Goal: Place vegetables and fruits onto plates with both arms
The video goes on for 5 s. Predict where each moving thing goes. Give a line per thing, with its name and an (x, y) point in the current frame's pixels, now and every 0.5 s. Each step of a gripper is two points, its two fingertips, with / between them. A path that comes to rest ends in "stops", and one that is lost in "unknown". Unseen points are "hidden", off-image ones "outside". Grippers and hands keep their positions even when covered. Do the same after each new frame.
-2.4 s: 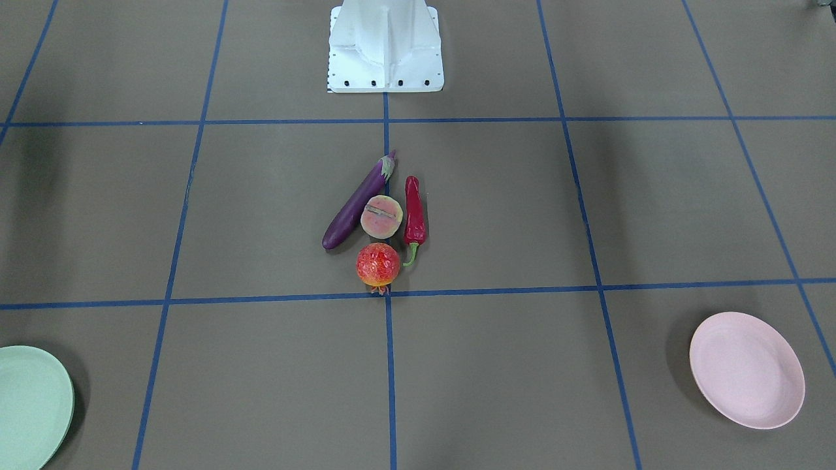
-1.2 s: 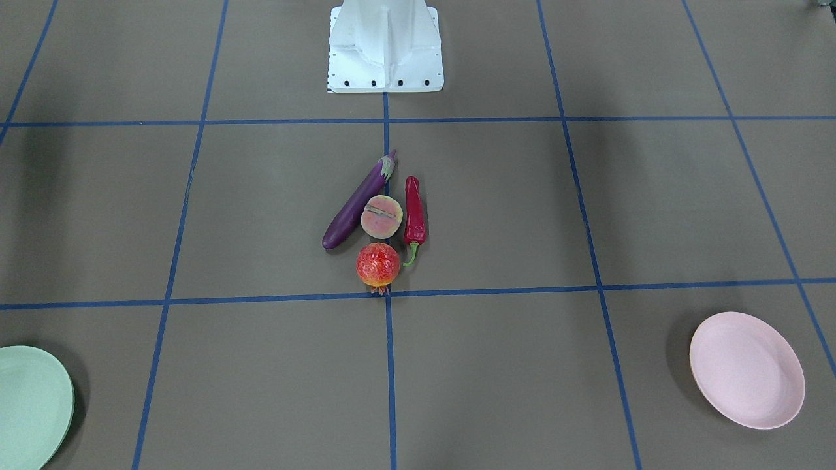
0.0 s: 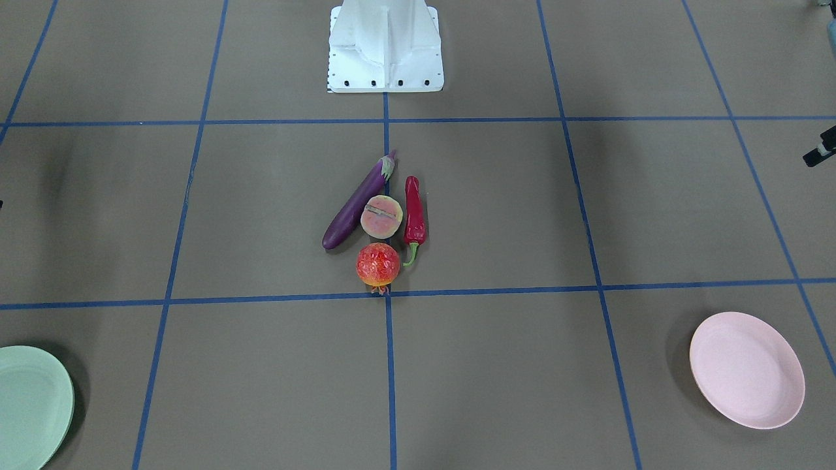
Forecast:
red pomegranate: (378, 265) (378, 265) (378, 265) (378, 265) (378, 265) (378, 265) (378, 265) (378, 265) (359, 278) (334, 297) (215, 337)
robot's left gripper: outside/(808, 163) (821, 181)/(784, 177) (792, 192)/(754, 188) (776, 196)/(738, 192) (775, 197)/(736, 192) (772, 196)/(734, 191) (771, 196)/(732, 190) (771, 195)/(732, 189) (766, 194)/(727, 189) (687, 203)/(647, 201) (565, 205)/(520, 200)
robot's right gripper: outside (72, 218)/(22, 222) (192, 230)/(143, 229) (319, 247)/(271, 238) (372, 263)/(328, 253) (383, 258)/(340, 249) (394, 262)/(351, 253) (399, 264)/(357, 255) (395, 268)/(359, 260) (376, 286)/(341, 277) (231, 341)/(195, 329)

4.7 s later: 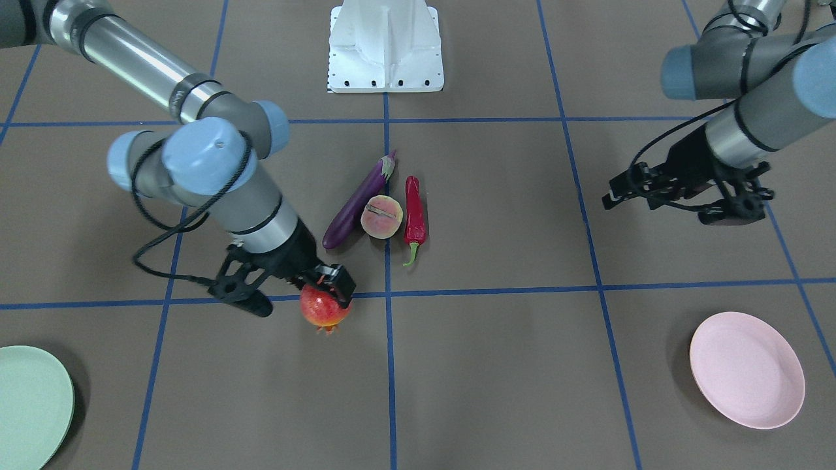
red pomegranate: (324, 304) (149, 357) (17, 397) (9, 404) (4, 410) (11, 412) (18, 415) stops
red chili pepper: (414, 218) (414, 218) (414, 218) (414, 218) (414, 218) (413, 218) (412, 218) (461, 237) (578, 273) (647, 301) (692, 326)
robot's left gripper: (644, 206)/(602, 205) (526, 199)/(481, 193) (471, 193)/(425, 185) (451, 198)/(407, 191) (434, 199)/(392, 192) (429, 194)/(389, 187) (420, 195)/(398, 191) (439, 208)/(427, 207) (554, 236)/(542, 238) (690, 294)/(678, 299) (756, 338)/(744, 344)
robot's right gripper: (338, 306)/(303, 294) (161, 360)/(123, 349) (17, 401)/outside outside (13, 404)/outside (35, 394)/outside (42, 388)/outside (41, 383)/outside (40, 356)/outside (53, 310)/outside (88, 273)/(38, 267)

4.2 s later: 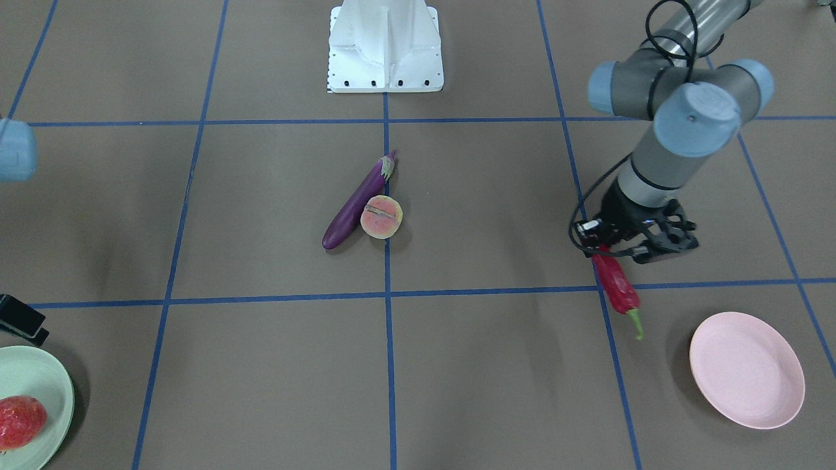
red chili pepper: (617, 285) (662, 310) (707, 335) (752, 360) stops
robot's left gripper: (599, 252)/(586, 254) (728, 314)/(716, 320) (761, 341)/(742, 351) (755, 330)/(711, 349) (703, 313)/(660, 332) (660, 297)/(618, 317) (657, 295)/(615, 315) (656, 295)/(614, 314) (656, 294)/(613, 313) (653, 293)/(611, 312) (648, 292)/(605, 310)
robot's right gripper: (42, 339)/outside (62, 296)/(9, 289) (113, 261)/(64, 255) (220, 215)/(178, 206) (287, 201)/(248, 188) (348, 212)/(308, 198) (391, 216)/(351, 202) (414, 224)/(374, 209) (414, 222)/(373, 205) (404, 225)/(362, 207) (402, 227)/(361, 209)

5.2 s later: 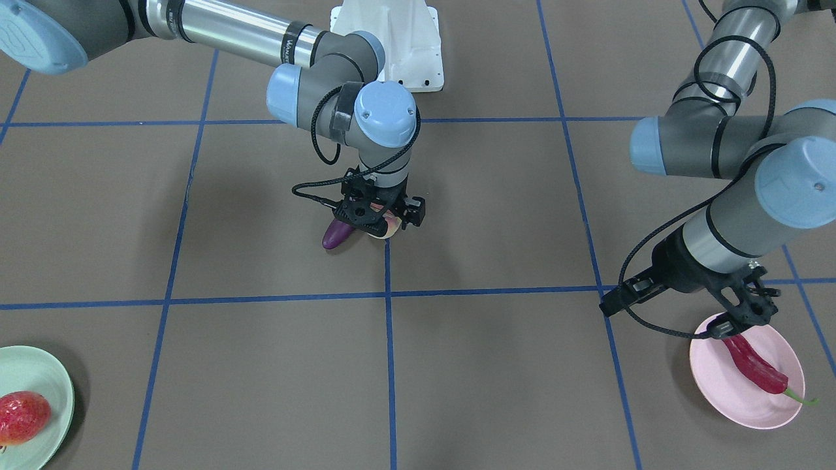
pink-yellow peach: (381, 217) (369, 225) (356, 234) (248, 283) (67, 363) hidden hidden hidden hidden hidden hidden
robot's left gripper: (646, 291)/(604, 310) (640, 290)/(599, 309) (579, 268)/(537, 284) (472, 226)/(428, 231) (427, 212)/(383, 201) (409, 210)/(367, 196) (396, 208)/(352, 192) (395, 210)/(353, 192) (391, 201)/(352, 183) (382, 203)/(349, 188) (383, 211)/(359, 201)
robot's right gripper: (403, 225)/(362, 207) (401, 222)/(364, 206) (397, 224)/(361, 210) (283, 284)/(244, 263) (83, 379)/(47, 349) outside outside outside outside outside outside

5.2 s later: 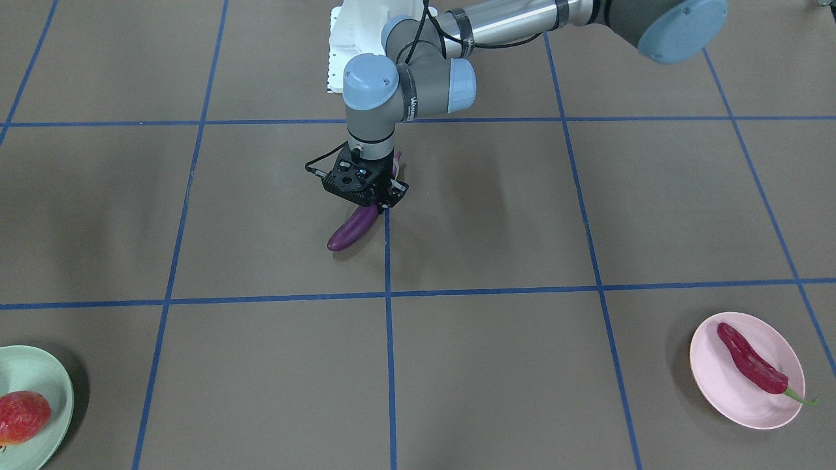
purple eggplant: (368, 205) (471, 246) (573, 286) (654, 317) (733, 348) (746, 364) stops
robot's left gripper: (382, 212)/(362, 204) (415, 242)/(397, 237) (575, 281)/(554, 281) (717, 316)/(699, 323) (745, 333)/(731, 344) (742, 353)/(727, 365) (749, 349)/(716, 373) (783, 303)/(742, 316) (814, 210)/(770, 211) outside/(800, 120) (835, 96)/(794, 90)

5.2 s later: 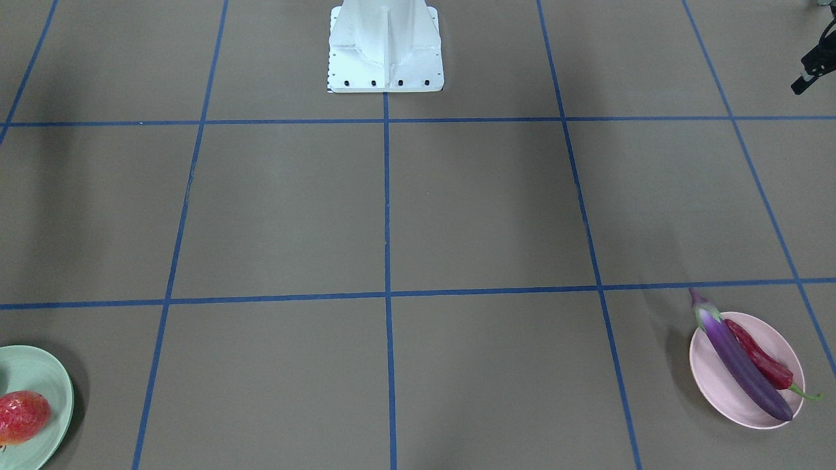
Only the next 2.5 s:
robot's left gripper: outside/(796, 93) outside outside outside stops

